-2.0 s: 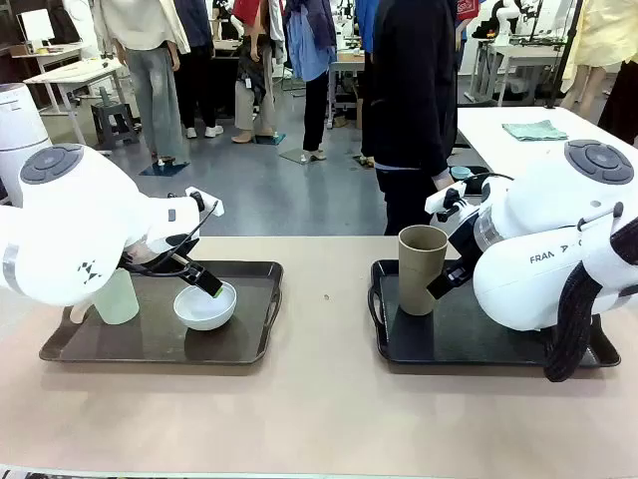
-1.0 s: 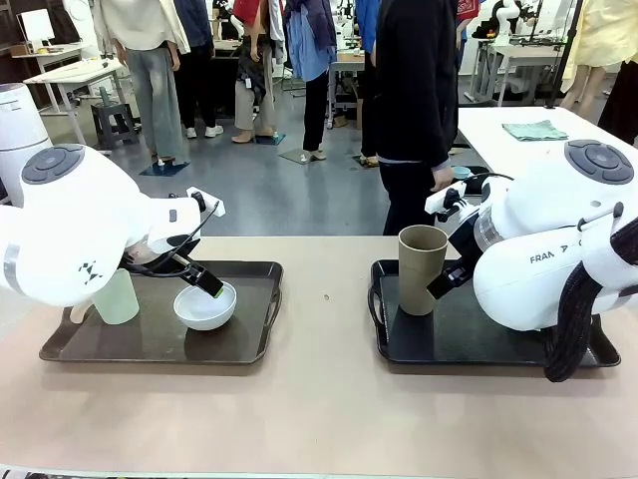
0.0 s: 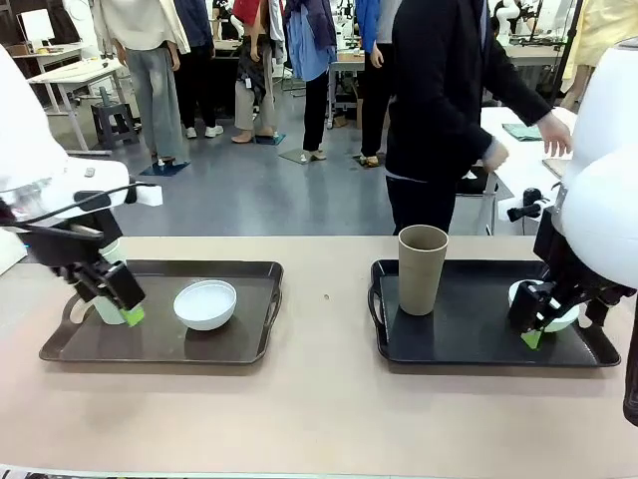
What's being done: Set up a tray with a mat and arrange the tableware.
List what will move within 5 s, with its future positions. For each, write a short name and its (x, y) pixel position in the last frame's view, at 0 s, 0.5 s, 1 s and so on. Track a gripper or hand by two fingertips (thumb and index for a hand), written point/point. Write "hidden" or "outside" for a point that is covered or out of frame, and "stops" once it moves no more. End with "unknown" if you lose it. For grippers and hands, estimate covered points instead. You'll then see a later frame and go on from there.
beige cloth mat: (576, 167) (578, 163) (583, 154) (563, 114) (545, 97) (498, 105) (459, 120) (489, 141) (516, 150) (516, 154) (496, 158)
human hand on the left: (506, 151)/(503, 161) (554, 151)/(550, 161) (554, 152)/(551, 161) (569, 117)/(565, 125) (539, 103)/(539, 112) (484, 109)/(484, 119) (441, 121)/(442, 131) (466, 139)/(467, 150) (494, 143)/(492, 156) (494, 146)/(491, 160) (475, 146)/(470, 162)
human hand on the right: (546, 152)/(554, 156) (558, 149)/(570, 152) (562, 139)/(585, 138) (543, 92)/(572, 92) (549, 75)/(571, 82) (508, 83)/(518, 97) (471, 98)/(471, 118) (504, 120)/(502, 143) (536, 128)/(531, 152) (537, 132)/(532, 157) (519, 136)/(514, 162)
robot's left gripper: (134, 320)/(94, 299) (144, 282)/(111, 278) (49, 232)/(51, 251) (79, 232)/(85, 260) (68, 231)/(70, 256) stops
robot's right gripper: (589, 321)/(529, 340) (552, 311)/(509, 310) outside (631, 304)/outside outside stops

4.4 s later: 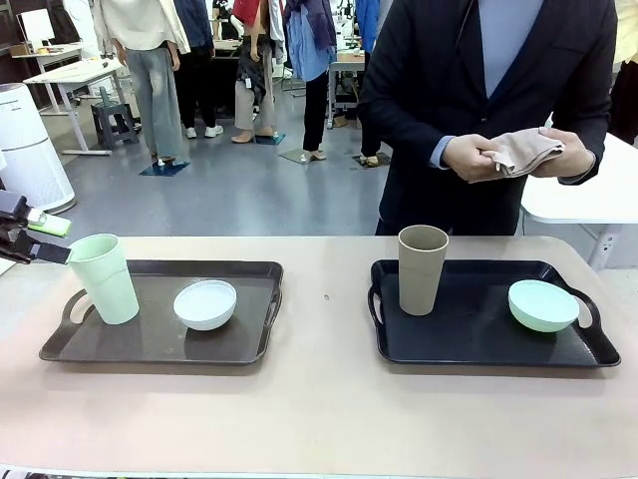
beige cloth mat: (520, 154) (500, 158) (480, 162) (463, 164) (457, 163) stops
human hand on the left: (497, 146)/(495, 160) (479, 146)/(474, 161) (460, 146)/(453, 163) (444, 147)/(436, 164) (440, 146)/(433, 163) stops
human hand on the right: (540, 131)/(535, 156) (522, 135)/(518, 161) (504, 140)/(500, 166) (487, 143)/(483, 169) (477, 141)/(475, 167) (476, 140)/(475, 167) (476, 141)/(474, 167) (474, 141)/(472, 167) stops
robot's left gripper: (68, 232)/(70, 257) (69, 232)/(70, 257) (69, 232)/(70, 257) (161, 176)/(150, 184) (285, 220)/(278, 188) (276, 210)/(270, 180) (352, 220)/(360, 180) (352, 243)/(359, 208) (362, 268)/(364, 239) (370, 280)/(372, 251) (391, 273)/(391, 246)
robot's right gripper: outside outside outside (624, 254)/(603, 222) outside/(605, 240) outside/(598, 233) (608, 272)/(552, 267) (602, 283)/(548, 278) (586, 301)/(537, 298) (583, 308)/(535, 305) (584, 308)/(535, 304)

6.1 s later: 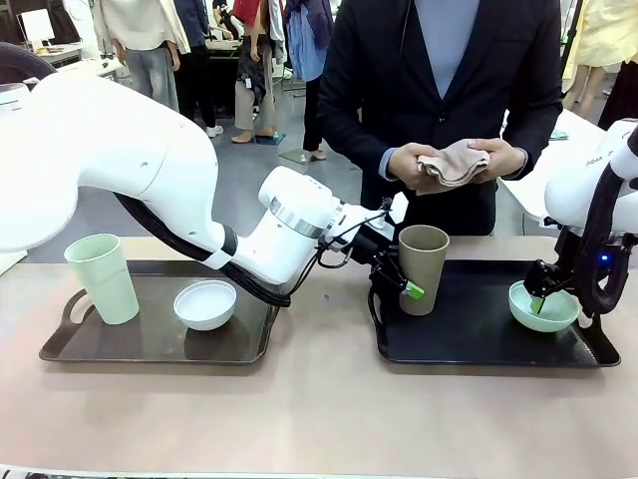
tall brown cup: (422, 269) (427, 269) (428, 269) (424, 255) (422, 211) (422, 159) (422, 139) stops
mint green bowl: (543, 305) (540, 305) (532, 306) (531, 301) (553, 258) (581, 205) (592, 184) stops
beige cloth mat: (452, 166) (450, 166) (449, 166) (449, 165) (453, 164) (458, 163) (448, 172) (446, 166) (473, 175) (482, 241) (492, 296)
human hand on the left: (439, 153)/(432, 170) (437, 153)/(431, 170) (436, 153)/(430, 170) (432, 153)/(429, 170) (435, 142)/(435, 157) (440, 128)/(443, 140) (442, 120)/(446, 132) outside (393, 142)/(388, 153) (392, 254)/(379, 265) (394, 302)/(386, 325)
human hand on the right: (469, 145)/(468, 170) (466, 145)/(466, 170) (465, 145)/(465, 170) (465, 144)/(465, 170) (464, 135)/(463, 155) (464, 123)/(461, 136) (467, 101)/(461, 112) (502, 59)/(496, 70) (568, 110)/(569, 121) (597, 261)/(607, 272) (608, 325)/(621, 338)
robot's left gripper: (422, 295)/(424, 268) (429, 295)/(431, 271) (433, 288)/(434, 283) (425, 288)/(427, 264) (426, 192)/(422, 165) (430, 177)/(424, 148) stops
robot's right gripper: (580, 317)/(540, 314) (560, 318)/(552, 318) (556, 316)/(551, 316) (555, 311)/(553, 310) (586, 226)/(584, 226) (623, 190)/(620, 190) stops

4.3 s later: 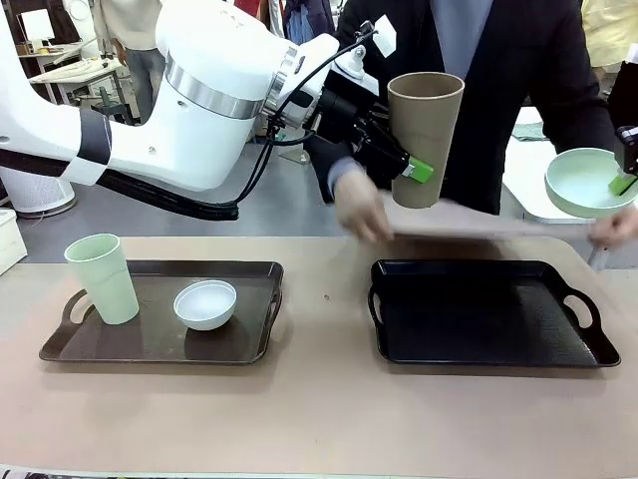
tall brown cup: (424, 139) (424, 139) (424, 139) (424, 139) (424, 140) (423, 145) (422, 150) (422, 191) (426, 238) (427, 254) (433, 267)
mint green bowl: (592, 184) (592, 184) (592, 184) (592, 184) (592, 185) (590, 189) (587, 194) (567, 232) (535, 281) (530, 292) (526, 299)
beige cloth mat: (478, 220) (488, 274) (498, 328) stops
human hand on the left: (391, 236)/(377, 242) (393, 283)/(383, 301) (395, 330)/(390, 360) (356, 261)/(353, 279) (326, 208)/(324, 217) (333, 220)/(328, 229) (339, 232)/(332, 241) (352, 239)/(344, 248) outside (481, 203)/(475, 216) (512, 170)/(506, 180)
human hand on the right: (592, 236)/(601, 245) (604, 299)/(616, 312) (615, 363)/(630, 378) (561, 273)/(562, 280) (516, 204)/(507, 203) (505, 215)/(502, 218) (493, 226)/(497, 232) (482, 227)/(484, 235) (469, 201)/(468, 209) outside outside
robot's left gripper: (429, 175)/(423, 147) (428, 174)/(423, 146) (429, 174)/(423, 146) (429, 174)/(423, 146) (429, 174)/(423, 146) (429, 175)/(423, 147) (429, 175)/(423, 147) (425, 225)/(422, 196) (428, 280)/(429, 251) (430, 281)/(430, 252) (435, 303)/(438, 274)
robot's right gripper: (619, 192)/(616, 191) (619, 192)/(616, 191) (619, 192)/(616, 191) (619, 192)/(616, 191) (619, 192)/(616, 191) (619, 192)/(616, 191) (619, 192)/(616, 191) (592, 240)/(589, 240) (556, 302)/(554, 302) (554, 301)/(552, 300) (550, 311)/(547, 311)

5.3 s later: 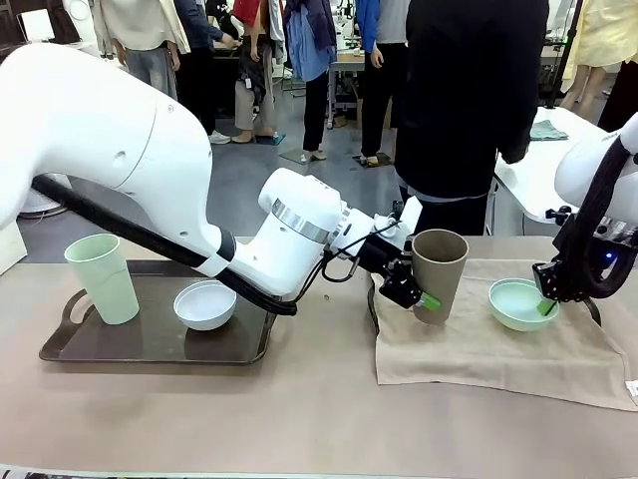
tall brown cup: (438, 275) (437, 285) (434, 287) (428, 285) stops
teal cloth mat: (535, 131) (535, 131) (537, 131) (544, 118) (528, 99) (482, 96) (428, 99) (356, 86) (305, 95) (259, 109) (212, 123)
human hand on the left: (534, 145)/(529, 153) (529, 138)/(524, 147) (517, 133)/(512, 144) (516, 133)/(511, 143) (518, 105)/(515, 117) (481, 88)/(479, 101) (423, 88)/(419, 101) outside outside outside (216, 104)/(210, 114)
human hand on the right: outside outside (518, 121)/(536, 127) (531, 104)/(549, 108) (522, 80)/(541, 78) (487, 77)/(495, 81) (447, 81)/(440, 97) (358, 77)/(351, 91) (307, 86)/(302, 101) (266, 99)/(264, 114) (224, 112)/(225, 128)
robot's left gripper: (438, 306)/(442, 276) (437, 314)/(442, 283) (435, 312)/(440, 278) (410, 301)/(411, 269) (377, 289)/(376, 259) (318, 261)/(304, 229) (308, 219)/(280, 190) (312, 231)/(286, 202) (312, 229)/(286, 200) (312, 229)/(286, 200) (195, 186)/(164, 182)
robot's right gripper: (546, 314)/(543, 313) (552, 314)/(536, 311) (566, 313)/(527, 308) (589, 305)/(545, 300) (636, 293)/(588, 289) outside/(631, 266) outside/(634, 260) outside/(633, 261) outside/(633, 261) outside/(633, 261) outside

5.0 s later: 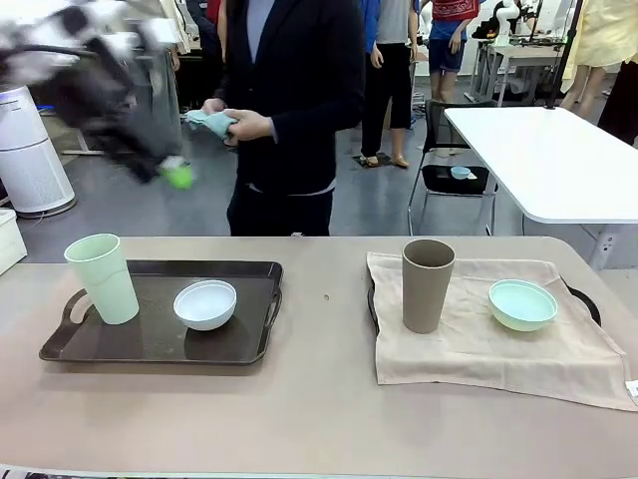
teal cloth mat: (212, 123) (179, 134) (187, 146) (195, 157) (185, 164) (181, 162) (177, 160) (174, 157) (174, 155) (171, 152) (167, 149)
human hand on the left: (216, 104)/(210, 114) (176, 122)/(171, 135) (176, 136)/(174, 151) (183, 143)/(181, 160) (171, 149)/(170, 166) (167, 141)/(163, 157) (163, 133)/(156, 149) (162, 124)/(153, 139) (167, 110)/(164, 126) (160, 104)/(158, 118) (149, 100)/(147, 112)
human hand on the right: (224, 112)/(225, 128) (196, 121)/(200, 136) (202, 127)/(208, 142) (205, 127)/(212, 145) (191, 136)/(199, 153) (196, 146)/(203, 162) (201, 156)/(206, 171) (201, 156)/(204, 171) (177, 117)/(179, 136) (176, 111)/(174, 128) (180, 113)/(174, 128)
robot's left gripper: (195, 186)/(164, 182) (138, 193)/(108, 194) (96, 147)/(91, 177) (81, 137)/(88, 172) (86, 139)/(89, 172) (60, 133)/(68, 185) (37, 133)/(44, 187) (43, 133)/(49, 187) (43, 133)/(50, 187) (43, 133)/(50, 187) (42, 123)/(43, 169)

